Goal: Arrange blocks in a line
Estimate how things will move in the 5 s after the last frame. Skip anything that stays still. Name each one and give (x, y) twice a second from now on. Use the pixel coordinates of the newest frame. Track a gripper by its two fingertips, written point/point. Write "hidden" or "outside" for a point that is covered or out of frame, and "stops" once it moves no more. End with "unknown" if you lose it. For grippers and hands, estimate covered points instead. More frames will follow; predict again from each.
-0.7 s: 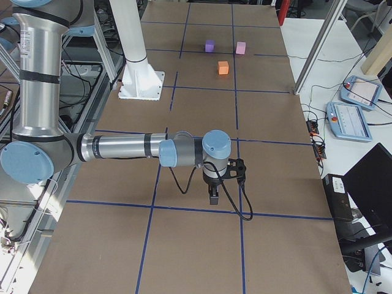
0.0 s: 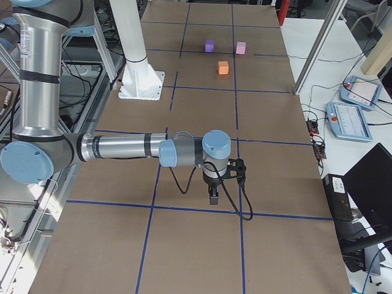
orange block: (223, 67) (223, 67) (223, 67) (223, 67) (223, 67) (223, 67) (225, 64) (226, 58) (226, 48) stops
right gripper: outside outside outside (233, 50)/(232, 46) (229, 64)/(227, 60) (226, 70)/(223, 66) (227, 68)/(225, 63) (227, 61)/(226, 57) (226, 51)/(226, 47) (228, 43)/(228, 39) (230, 36)/(230, 33)

